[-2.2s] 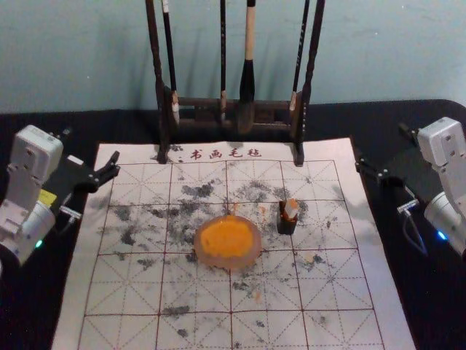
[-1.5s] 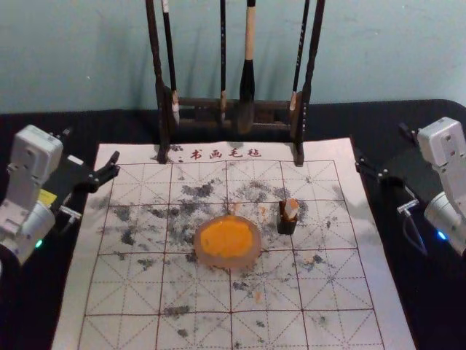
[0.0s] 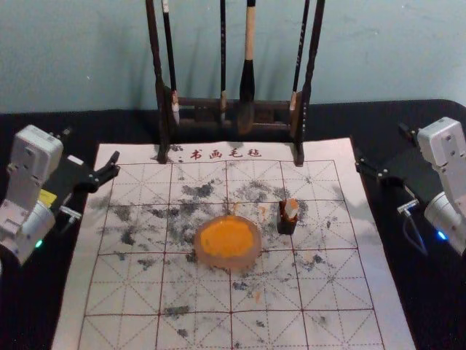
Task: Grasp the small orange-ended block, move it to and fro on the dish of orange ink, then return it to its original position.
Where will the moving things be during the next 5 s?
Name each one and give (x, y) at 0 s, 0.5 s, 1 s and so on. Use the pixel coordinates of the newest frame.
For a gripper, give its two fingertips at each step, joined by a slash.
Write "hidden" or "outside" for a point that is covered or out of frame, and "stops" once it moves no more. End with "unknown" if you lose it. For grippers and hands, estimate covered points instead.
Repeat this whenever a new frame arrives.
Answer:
robot's right gripper: (358, 149)/(400, 125) (354, 155)/(396, 131) (331, 206)/(369, 180) (290, 227)/(326, 199) (273, 214)/(309, 190) (268, 214)/(304, 190) (267, 215)/(303, 191) (270, 212)/(299, 192) (279, 206)/(292, 198) (284, 204)/(289, 201) (285, 200)/(290, 197)

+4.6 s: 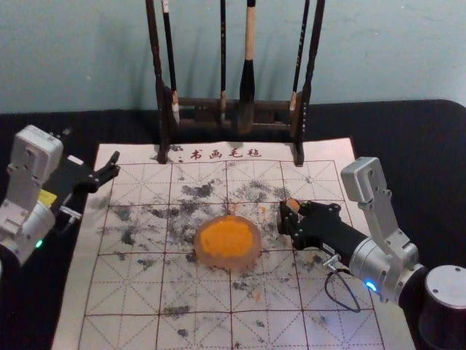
small orange-ended block: (290, 214) (291, 208) (297, 187) (278, 189) (259, 190) (242, 198) (229, 207) (225, 213) (228, 215) (233, 215) (232, 217)
robot's right gripper: (284, 204)/(289, 201) (285, 197)/(290, 194) (294, 174)/(299, 171) (282, 165)/(286, 161) (253, 176)/(257, 172) (234, 189)/(237, 185) (221, 197)/(224, 193) (216, 204)/(219, 200) (219, 204)/(222, 199) (226, 205)/(229, 200) (230, 210)/(233, 205)

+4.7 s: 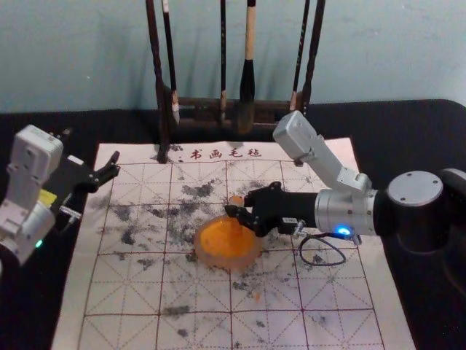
small orange-ended block: (235, 215) (230, 218) (225, 221) (219, 225) (225, 214) (232, 212) (230, 216) (225, 223) (222, 225) (224, 212) (236, 211)
robot's right gripper: (228, 206)/(231, 201) (229, 217)/(231, 212) (219, 224)/(221, 218) (210, 217)/(213, 212) (217, 205)/(220, 201) (226, 201)/(229, 197) (229, 210)/(232, 205) (222, 219)/(225, 214) (211, 216)/(213, 211) (214, 200)/(217, 196) (228, 201)/(231, 196)

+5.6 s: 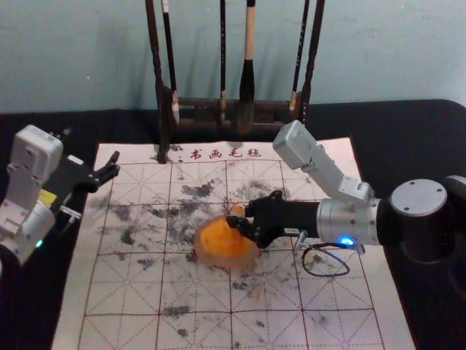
small orange-ended block: (237, 225) (222, 228) (220, 216) (226, 210) (238, 188) (281, 166) (293, 176) (298, 195) (293, 197) stops
robot's right gripper: (229, 218)/(231, 212) (213, 219)/(216, 214) (210, 206)/(213, 201) (216, 200)/(219, 195) (229, 178)/(233, 173) (273, 149)/(278, 145) (300, 174)/(305, 170) (293, 181)/(298, 178) (287, 184)/(292, 181) stops

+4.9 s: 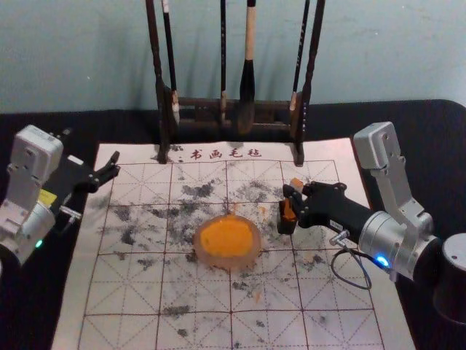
small orange-ended block: (293, 198) (290, 204) (289, 209) (288, 209) (291, 212) stops
robot's right gripper: (287, 185)/(292, 182) (285, 193)/(290, 190) (283, 198)/(287, 195) (282, 198)/(286, 195) (277, 200)/(290, 192) (269, 205)/(297, 186) (268, 200)/(304, 177) (322, 145)/(366, 128) (339, 163)/(382, 149) stops

